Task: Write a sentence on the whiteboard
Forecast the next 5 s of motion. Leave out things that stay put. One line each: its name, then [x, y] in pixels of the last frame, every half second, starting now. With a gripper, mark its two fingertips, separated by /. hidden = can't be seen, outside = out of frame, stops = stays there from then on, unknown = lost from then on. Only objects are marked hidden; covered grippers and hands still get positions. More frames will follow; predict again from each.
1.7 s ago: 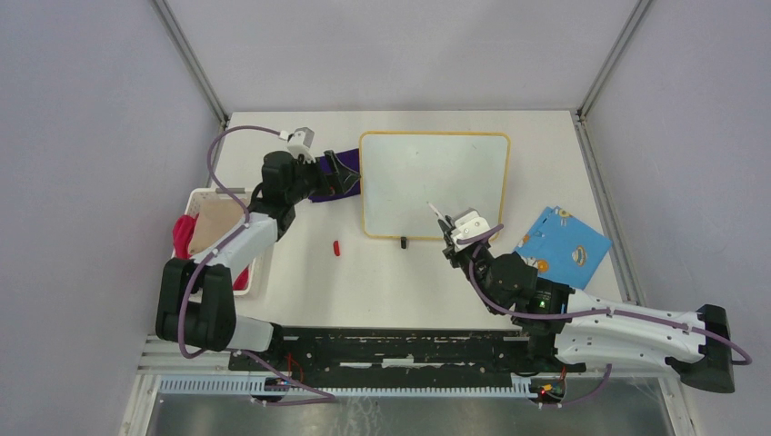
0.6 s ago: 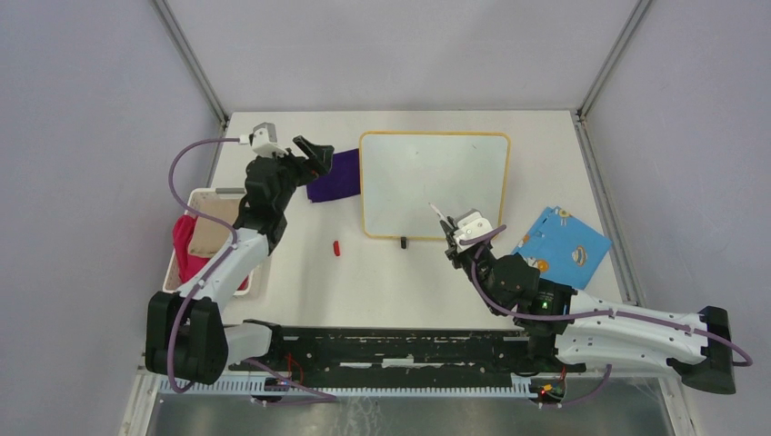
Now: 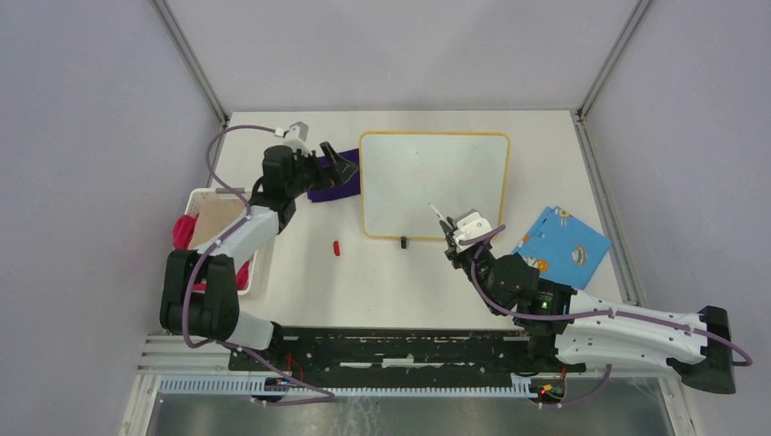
white marker pen: [443, 218] [442, 221] [440, 224] [439, 225] [436, 225] [433, 225] [432, 225] [427, 222] [417, 213] [406, 198] [400, 192]
robot's left gripper: [333, 172]/[356, 166] [357, 188]/[371, 189] [372, 189]/[377, 193] [374, 198]/[379, 202] [373, 199]/[381, 204] [372, 189]/[378, 194] [378, 202]/[383, 205] [378, 205]/[381, 207] [380, 206]/[381, 207] [378, 203]/[383, 207] [379, 195]/[382, 199]
robot's right gripper: [442, 219]/[445, 217] [442, 220]/[445, 218] [439, 222]/[442, 220] [437, 224]/[440, 222] [436, 224]/[439, 222] [432, 222]/[435, 220] [429, 224]/[433, 222] [427, 223]/[430, 221] [412, 198]/[416, 196] [400, 188]/[403, 186] [399, 189]/[402, 187]

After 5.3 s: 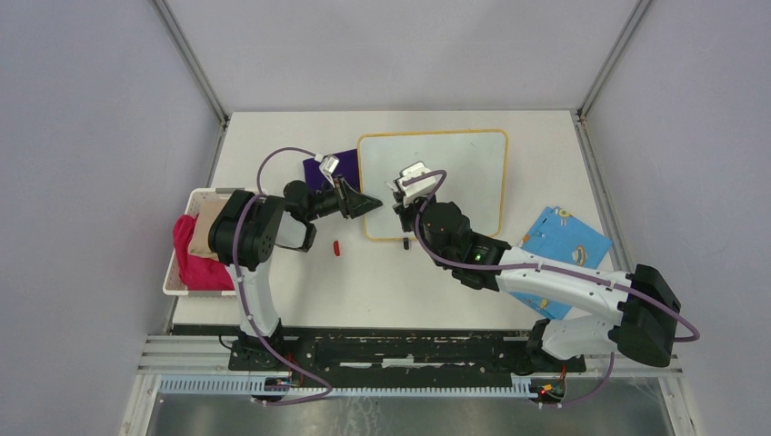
white marker pen: [398, 194] [394, 192] [393, 180] [393, 174] [392, 172] [405, 170] [413, 173] [407, 177] [406, 181] [410, 197] [417, 189]
robot's right gripper: [397, 191]/[400, 189] [393, 184]/[396, 183] [389, 177]/[393, 176] [387, 171]/[390, 169] [388, 170]/[391, 169] [402, 170]/[405, 169] [407, 173]/[410, 172] [402, 175]/[405, 174] [403, 179]/[406, 178] [407, 195]/[410, 194] [414, 186]/[417, 185]

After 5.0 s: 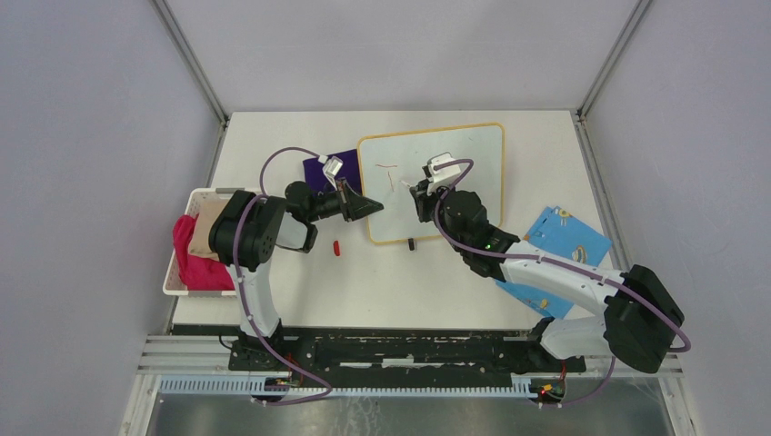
robot's right gripper: [414, 187]/[417, 185] [414, 186]/[417, 185] [410, 190]/[413, 188] [413, 191]/[416, 190] [416, 188]/[419, 187] [412, 186]/[415, 185] [413, 190]/[416, 189] [419, 182]/[422, 181] [422, 179]/[425, 178] [426, 189]/[428, 188] [432, 188]/[435, 187]

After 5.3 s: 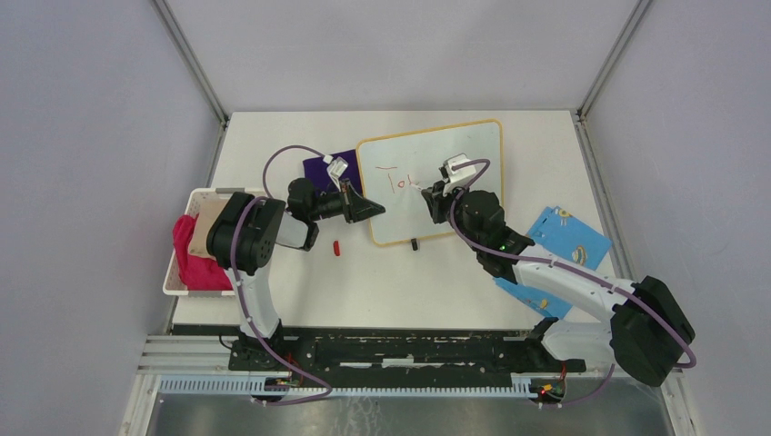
robot's right gripper: [425, 189]/[428, 188] [423, 188]/[426, 187] [427, 185]/[430, 184] [435, 183]/[438, 182] [439, 185]/[442, 184] [438, 180]/[441, 180] [434, 183]/[437, 182] [438, 186]/[441, 185] stops

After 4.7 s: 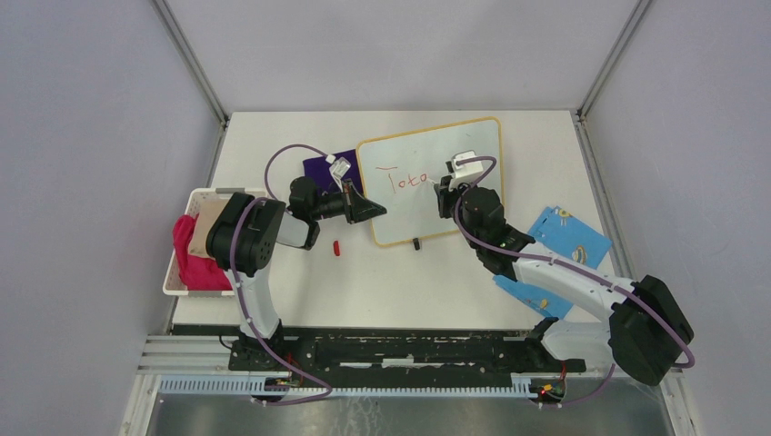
white marker pen: [441, 185] [443, 188] [445, 187] [447, 187] [448, 185] [450, 183] [452, 181] [450, 190] [442, 198] [464, 181] [465, 171]
robot's right gripper: [439, 184]/[442, 183] [442, 184]/[445, 184] [443, 182]/[446, 181] [443, 182]/[446, 182] [448, 185]/[451, 184] [449, 175]/[452, 174] [449, 177]/[452, 176] [449, 189]/[452, 188] [439, 195]/[442, 194] [460, 179]/[463, 178] [461, 159]/[464, 159]

